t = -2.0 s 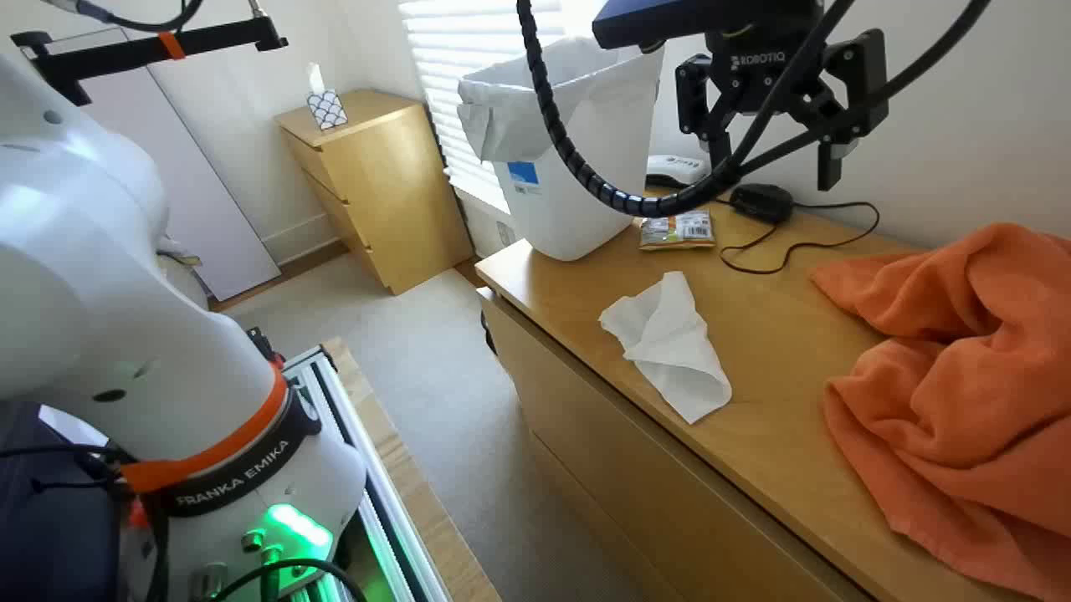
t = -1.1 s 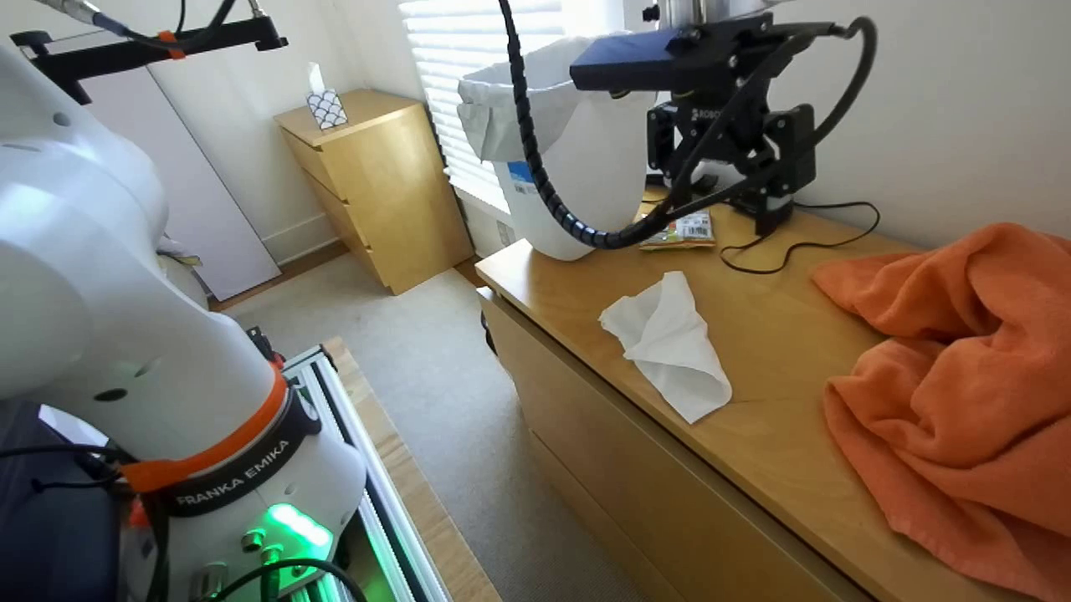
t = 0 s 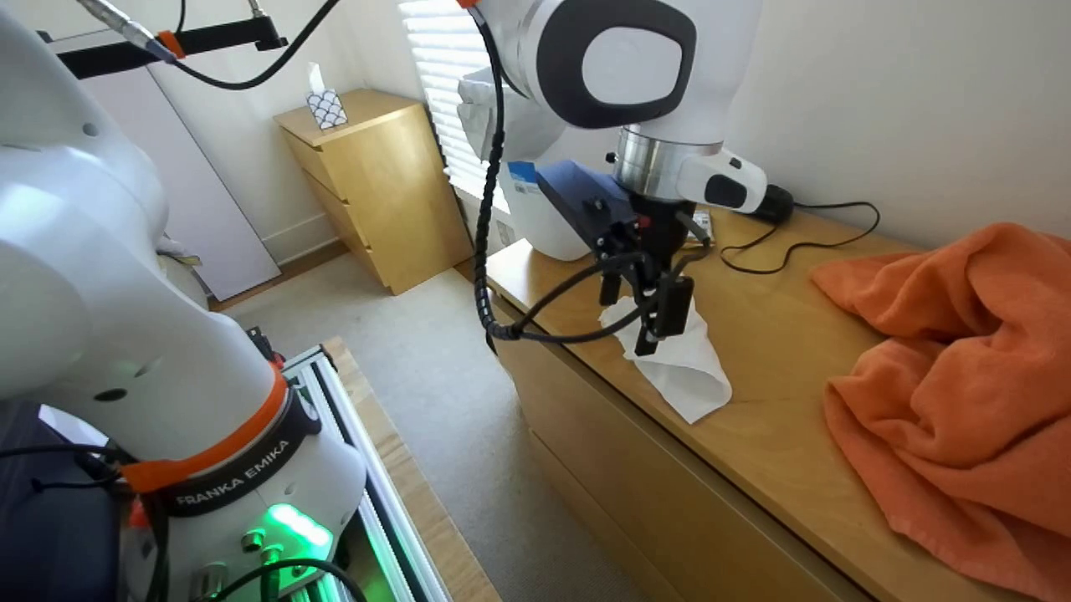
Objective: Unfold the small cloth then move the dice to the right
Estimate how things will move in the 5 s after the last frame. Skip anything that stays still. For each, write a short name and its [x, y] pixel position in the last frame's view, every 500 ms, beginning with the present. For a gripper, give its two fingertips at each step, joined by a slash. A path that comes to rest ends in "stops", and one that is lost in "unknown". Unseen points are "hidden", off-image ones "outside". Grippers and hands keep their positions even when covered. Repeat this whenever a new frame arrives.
small white cloth: [671, 344] [671, 344] [671, 344] [671, 344] [671, 344] [672, 344] [675, 345] [680, 343] [688, 334] [701, 339] [710, 339]
gripper: [644, 353]/[608, 307] [658, 367]/[624, 322] [647, 362]/[627, 336] [648, 364]/[625, 335] [645, 362]/[628, 340] [637, 352]/[637, 352] [652, 346]/[652, 345] [680, 330]/[679, 330] [727, 309]/[727, 309] [759, 307]/[741, 294] [762, 309]/[718, 275]

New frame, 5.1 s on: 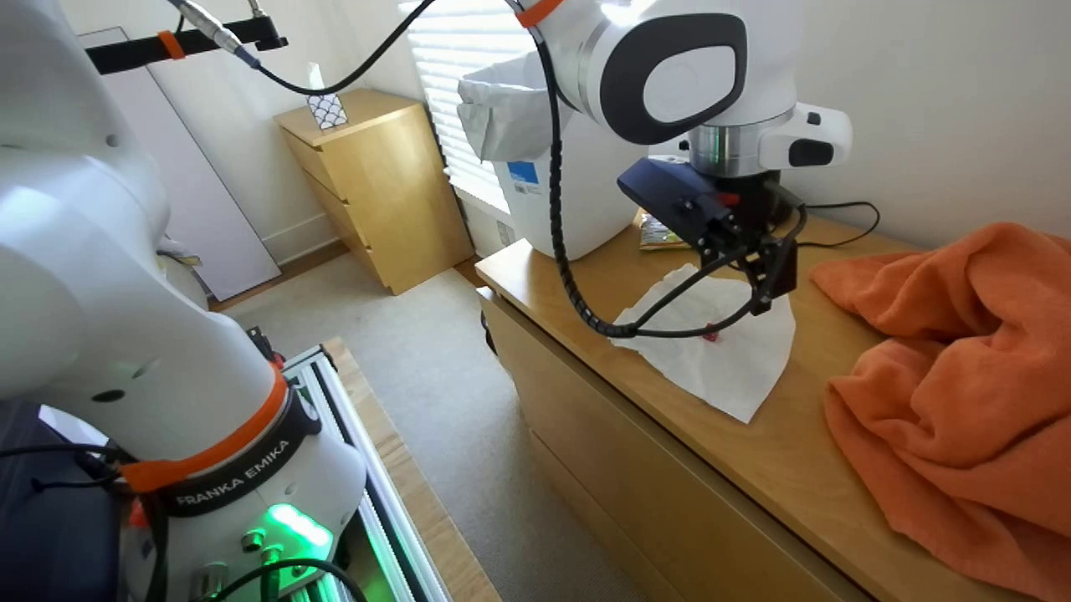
red dice: [711, 333] [711, 333] [711, 333] [711, 333] [711, 333] [711, 333] [712, 332] [715, 326] [741, 303] [775, 320] [799, 373]
gripper: [758, 310]/[711, 272] [755, 302]/[704, 266] [733, 325]/[688, 287] [720, 346]/[691, 302] [721, 344]/[706, 312] [720, 346]/[705, 313] [717, 337]/[711, 326] [720, 331]/[714, 319] [744, 297]/[737, 286] [785, 321]/[778, 308] [804, 380]/[796, 365]

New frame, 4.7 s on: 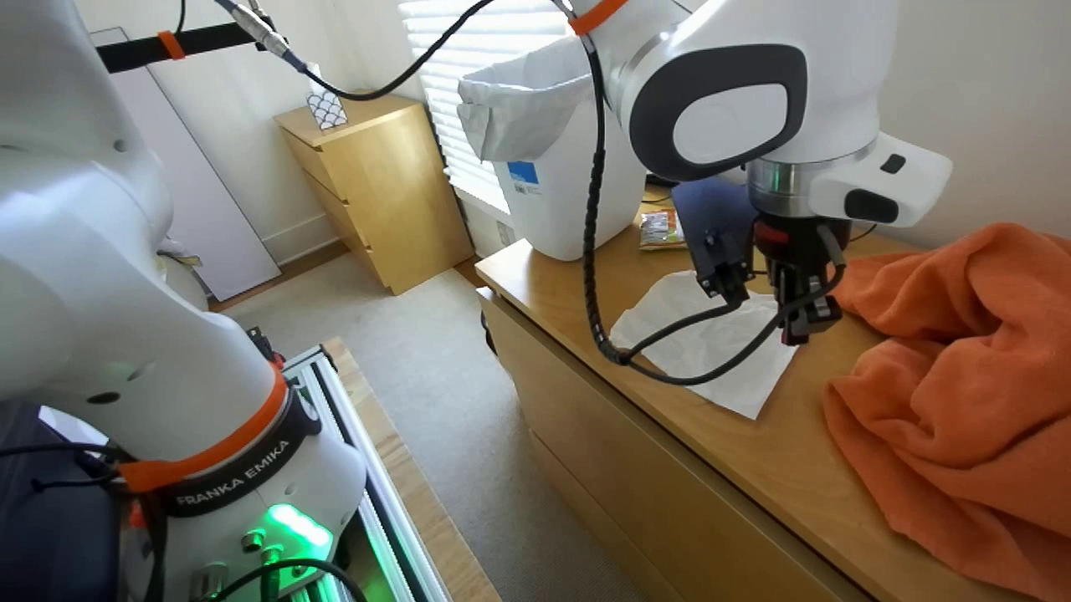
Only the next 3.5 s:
red dice: [790, 338] [800, 394] [782, 407] [770, 422] [771, 433] stops
gripper: [794, 341]/[787, 327] [804, 403]/[797, 388] [771, 415]/[765, 400] [774, 429]/[769, 413] [781, 448]/[769, 410] [820, 431]/[792, 361] [831, 396]/[805, 326] unknown

